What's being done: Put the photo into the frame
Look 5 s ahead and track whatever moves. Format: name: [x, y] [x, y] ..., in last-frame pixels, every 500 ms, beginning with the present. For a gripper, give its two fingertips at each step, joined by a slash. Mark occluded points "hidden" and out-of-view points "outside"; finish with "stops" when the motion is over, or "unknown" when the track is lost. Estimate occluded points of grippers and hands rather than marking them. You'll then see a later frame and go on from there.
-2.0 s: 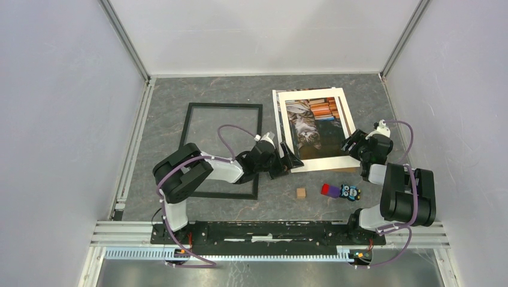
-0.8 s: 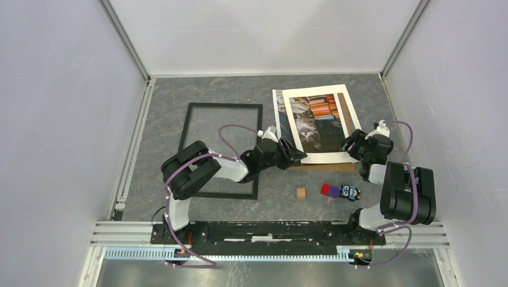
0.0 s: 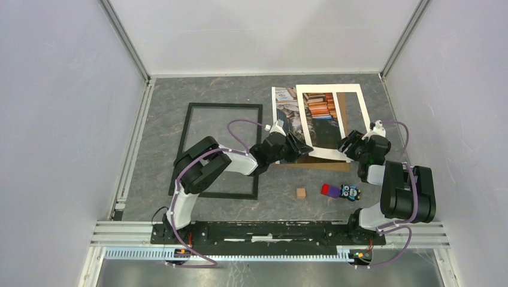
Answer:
cream mat border: [334, 122] [338, 122] [344, 123] [348, 123] [294, 64] [202, 95] [223, 138] [225, 142] [227, 143] [229, 143] [224, 146]
brown backing board: [313, 128] [305, 126] [301, 124] stops
robot's left gripper: [308, 151]/[312, 148] [311, 149]/[315, 145] [316, 145]/[318, 144] [320, 136]/[320, 136] [273, 96]/[273, 96] [198, 113]/[198, 113] [225, 167]/[225, 167] [231, 178]/[231, 178] [238, 180]/[238, 180] [241, 181]/[241, 181] [243, 157]/[265, 169]
robot's right gripper: [337, 141]/[348, 146] [326, 144]/[332, 147] [326, 145]/[333, 147] [335, 141]/[349, 145] [350, 131]/[370, 135] [339, 140]/[355, 143] [335, 141]/[351, 143] [319, 139]/[333, 142] [264, 144]/[274, 147] [250, 147]/[253, 148] [251, 153]/[251, 153]

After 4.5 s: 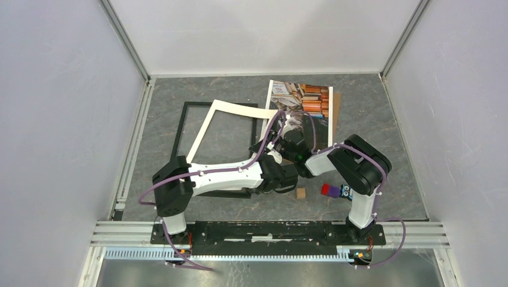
cream mat border: [229, 143] [224, 147] [219, 148] [216, 146] stops
robot's left gripper: [241, 181]/[242, 182] [243, 155]/[266, 166] [243, 121]/[268, 134] [226, 117]/[252, 129] [216, 112]/[244, 121] [214, 110]/[242, 119] [215, 110]/[242, 119] [215, 109]/[242, 118] [214, 108]/[241, 117] [218, 110]/[244, 119] [254, 130]/[276, 139]
robot's right gripper: [250, 147]/[253, 148] [250, 153]/[250, 153] [246, 149]/[246, 149] [241, 146]/[241, 146] [239, 146]/[239, 146] [239, 148]/[243, 149] [239, 146]/[248, 146] [239, 147]/[249, 146] [246, 139]/[259, 136] [276, 144]/[291, 140] [305, 139]/[323, 138]

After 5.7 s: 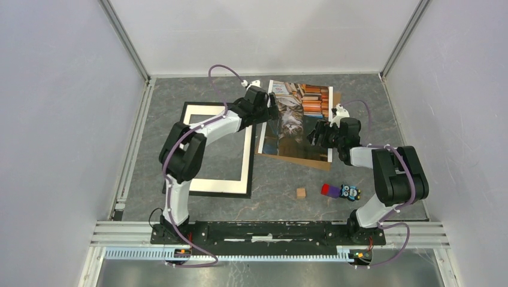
cat and books photo: [298, 120] [298, 120] [298, 120] [299, 119] [299, 118] [298, 120] [298, 120] [298, 119] [298, 119] [298, 119] [248, 103]
robot's left gripper: [261, 118]/[280, 114] [262, 114]/[280, 109] [263, 114]/[280, 108] [266, 113]/[278, 102] [268, 113]/[277, 104] [265, 115]/[276, 106] [261, 112]/[276, 104] [268, 113]/[276, 105] [271, 113]/[275, 110] [272, 109]/[272, 109] [237, 88]/[237, 88]
robot's right gripper: [307, 137]/[322, 138] [307, 136]/[322, 137] [307, 136]/[322, 137] [307, 136]/[321, 137] [306, 136]/[320, 137] [306, 136]/[319, 137] [306, 136]/[319, 137] [305, 136]/[319, 137] [305, 136]/[318, 137] [305, 138]/[320, 139] [315, 137]/[333, 138]

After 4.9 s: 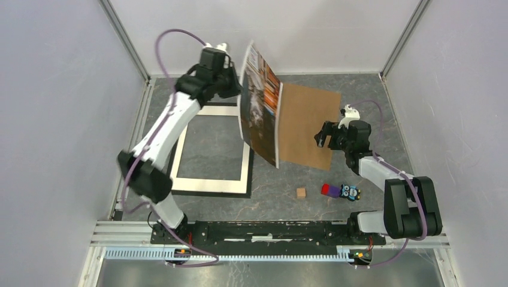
cat and books photo: [260, 104] [157, 95] [165, 138] [193, 147] [204, 147] [209, 147] [210, 147] [212, 148] stops
robot's left gripper: [243, 90]/[243, 90] [143, 97]/[143, 97] [191, 126]/[191, 126] [215, 135]/[215, 135] [228, 138]/[228, 138] [236, 137]/[236, 137] [236, 139]/[236, 139] [230, 135]/[245, 144] [231, 128]/[251, 137] [232, 124]/[254, 130] [252, 134]/[271, 136]
robot's right gripper: [315, 136]/[333, 136] [312, 142]/[329, 142] [312, 142]/[327, 142] [311, 144]/[327, 145] [311, 145]/[327, 145] [311, 145]/[327, 146] [310, 145]/[326, 146] [310, 145]/[326, 146] [310, 144]/[325, 145] [286, 153]/[303, 150] [298, 151]/[316, 151]

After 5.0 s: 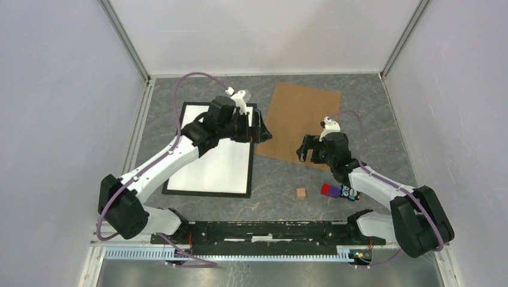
robot's left gripper: [253, 135]/[271, 136] [268, 125]/[286, 121] [269, 108]/[288, 107] [264, 115]/[283, 113] [266, 117]/[284, 114] [272, 115]/[289, 111] [275, 116]/[291, 112] [275, 116]/[291, 111] [276, 116]/[288, 109] [274, 121]/[284, 112] [264, 114]/[275, 104]
robot's right gripper: [298, 151]/[317, 150] [314, 127]/[331, 133] [330, 121]/[348, 128] [324, 125]/[340, 132] [320, 123]/[335, 130] [314, 118]/[325, 123] [325, 119]/[341, 125] [330, 125]/[347, 130] [328, 122]/[344, 127] [327, 122]/[342, 127] [317, 123]/[331, 128]

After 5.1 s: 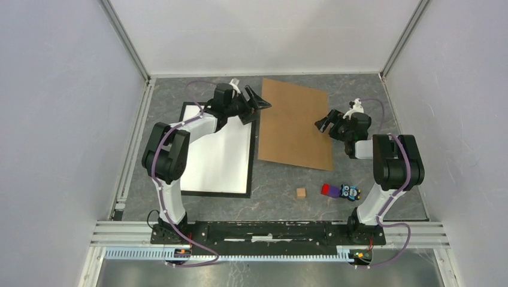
brown backing board: [294, 124] [284, 130] [281, 131] [280, 132] [280, 132] [280, 132] [282, 131] [287, 125] [290, 120] [290, 116] [285, 111]
robot's left gripper: [261, 116]/[271, 106] [249, 126]/[259, 115] [245, 130]/[257, 119] [243, 132]/[255, 121] [239, 133]/[252, 122] [244, 132]/[256, 122] [247, 131]/[252, 126] [253, 119]/[256, 116] [266, 110]/[268, 108] [272, 112]/[275, 111] [277, 108]/[277, 108]
robot's right gripper: [315, 123]/[329, 128] [305, 125]/[318, 129] [303, 126]/[317, 130] [303, 128]/[316, 131] [304, 128]/[316, 131] [304, 128]/[316, 131] [305, 127]/[317, 130] [307, 125]/[320, 129] [307, 126]/[318, 129] [306, 126]/[318, 130] [311, 128]/[324, 132]

